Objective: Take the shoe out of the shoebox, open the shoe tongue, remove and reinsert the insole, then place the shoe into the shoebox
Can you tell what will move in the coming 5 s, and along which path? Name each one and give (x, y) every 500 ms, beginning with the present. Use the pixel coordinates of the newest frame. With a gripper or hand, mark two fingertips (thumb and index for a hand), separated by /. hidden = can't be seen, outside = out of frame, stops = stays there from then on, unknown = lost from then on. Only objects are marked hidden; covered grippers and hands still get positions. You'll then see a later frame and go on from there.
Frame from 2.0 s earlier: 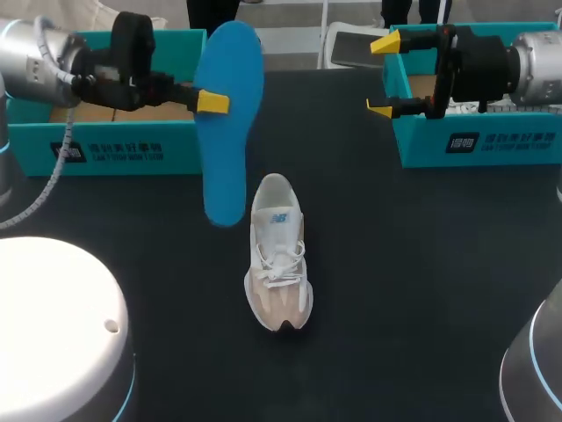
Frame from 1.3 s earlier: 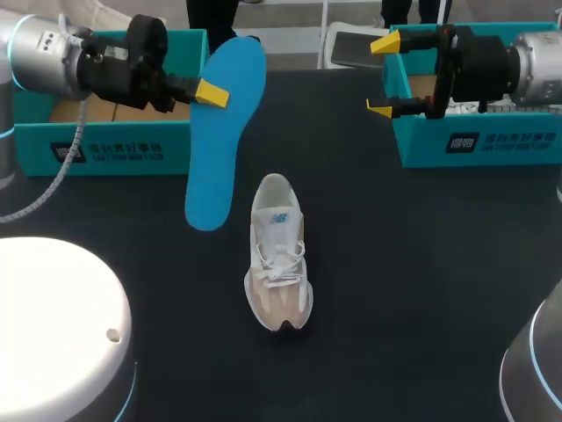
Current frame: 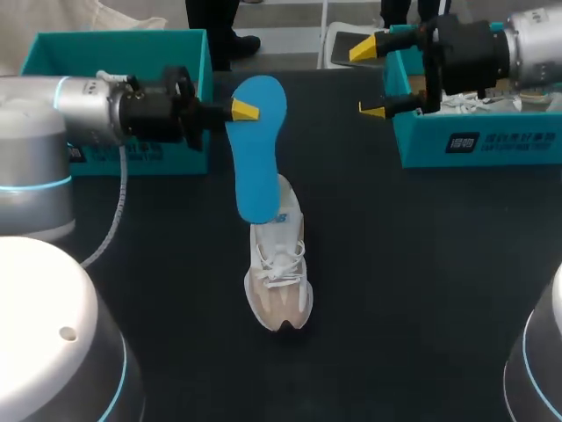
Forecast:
robot's right gripper: (349, 64)/(358, 109) (318, 67)/(346, 106) (314, 73)/(347, 107) (280, 81)/(328, 102) (267, 94)/(325, 106) (267, 104)/(327, 107) (230, 109)/(290, 106) (228, 109)/(290, 104) (225, 107)/(287, 103) (248, 103)/(309, 108) (276, 100)/(335, 113)

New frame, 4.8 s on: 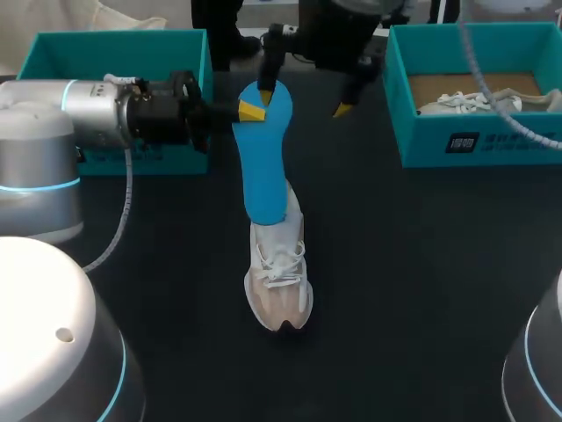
blue and black insole: (264, 149) (264, 149) (264, 149) (264, 149) (264, 149) (264, 149) (265, 150) (259, 124) (255, 99) (254, 90) (252, 92)
robot's left gripper: (264, 122)/(264, 119) (264, 122)/(263, 119) (264, 122)/(264, 119) (264, 122)/(264, 119) (264, 122)/(264, 119) (264, 122)/(264, 119) (264, 122)/(264, 119) (260, 105)/(259, 103) (254, 88)/(253, 88) (255, 90)/(254, 91) (251, 101)/(251, 104)
robot's right gripper: (268, 107)/(328, 116) (283, 100)/(338, 118) (292, 98)/(341, 119) (317, 95)/(352, 121) (318, 98)/(332, 131) (334, 111)/(342, 146) stops

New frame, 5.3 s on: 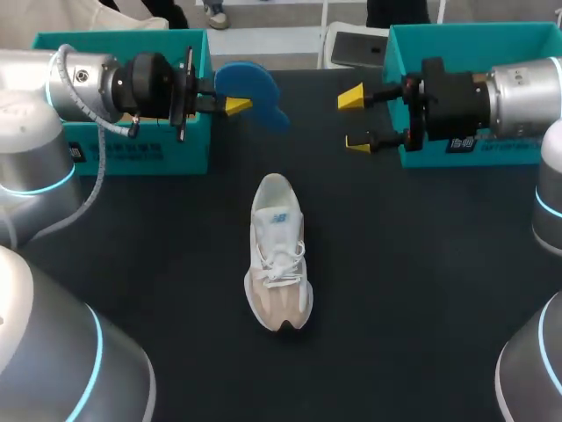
blue and black insole: (251, 93) (249, 99) (251, 101) (249, 105) (253, 112) (257, 118) (267, 119) (280, 119) (286, 119) (292, 119) (292, 120)
robot's left gripper: (252, 101)/(251, 104) (251, 104)/(251, 108) (251, 108)/(251, 111) (249, 115)/(250, 118) (254, 124)/(254, 127) (256, 128)/(256, 130) (261, 128)/(262, 130) (279, 128)/(279, 130) (285, 127)/(285, 129) (291, 128)/(291, 130) (291, 129)/(291, 131)
robot's right gripper: (338, 110)/(345, 144) (338, 110)/(345, 144) (338, 110)/(345, 144) (338, 110)/(345, 144) (338, 110)/(345, 144) (333, 114)/(341, 148) (302, 115)/(311, 150) (283, 130)/(289, 155) (279, 138)/(282, 153) (278, 141)/(281, 153) (279, 144)/(280, 148)

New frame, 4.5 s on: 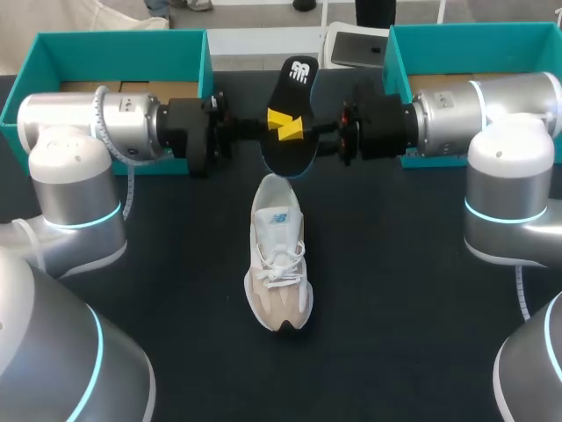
blue and black insole: (292, 119) (292, 120) (292, 120) (295, 117) (302, 112) (296, 101) (294, 100) (287, 101) stops
robot's left gripper: (291, 128)/(291, 130) (291, 129)/(291, 131) (291, 121)/(291, 135) (268, 93)/(270, 139) (231, 92)/(230, 145) (231, 92)/(229, 145) (222, 118)/(212, 169) (218, 146)/(205, 193) (221, 163)/(209, 208) (224, 166)/(212, 212) (224, 168)/(212, 213)
robot's right gripper: (278, 141)/(281, 153) (279, 144)/(280, 148) (279, 144)/(279, 146) (283, 142)/(284, 143) (291, 144)/(292, 145) (284, 140)/(285, 140) (285, 140)/(286, 141) (279, 142)/(280, 141) (276, 145)/(277, 145) stops

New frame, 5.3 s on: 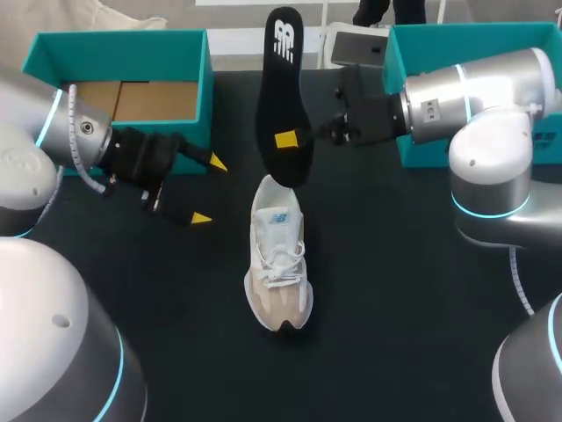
blue and black insole: (284, 101) (284, 120) (279, 124) (279, 124) (281, 127) (281, 129) (279, 136) (278, 148) (277, 165) (277, 175) (278, 179)
robot's left gripper: (223, 177)/(210, 221) (234, 186)/(223, 227) (238, 192)/(230, 232) stops
robot's right gripper: (277, 146)/(277, 146) (277, 164)/(278, 163) (272, 166)/(272, 165) (272, 166)/(272, 166) (274, 169)/(274, 169) (275, 169)/(275, 169) (271, 174)/(271, 173) (269, 182)/(269, 181) (269, 200)/(269, 200) (266, 217)/(266, 217) (269, 219)/(269, 218)

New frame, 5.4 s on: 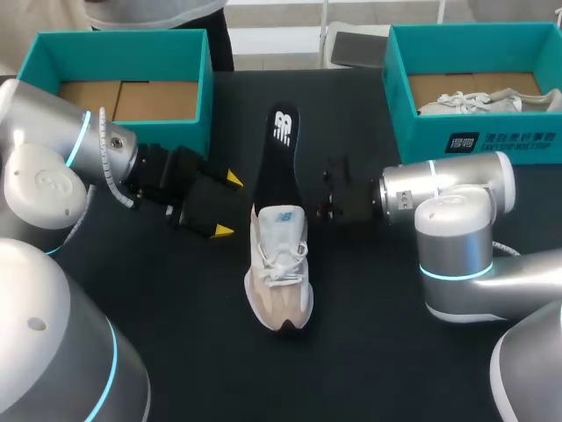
blue and black insole: (279, 182) (278, 182) (277, 182) (275, 187) (276, 196) (278, 204) (277, 207) (277, 216) (277, 216) (276, 226) (276, 232)
human hand on the left: outside (93, 28)/(81, 37) (87, 30)/(73, 37) (85, 30)/(71, 38) (83, 30)/(69, 39) (81, 30)/(68, 39) (81, 30)/(68, 39) (83, 30)/(70, 39) (85, 29)/(72, 39) (97, 29)/(84, 38) (105, 28)/(92, 37)
robot's right gripper: (267, 218)/(270, 215) (266, 213)/(270, 209) (271, 200)/(275, 195) (274, 192)/(275, 191) (273, 216)/(274, 216) (272, 213)/(275, 211) (273, 206)/(274, 206) (271, 220)/(271, 220) (270, 210)/(273, 208) (271, 213)/(271, 212) (271, 225)/(271, 225)

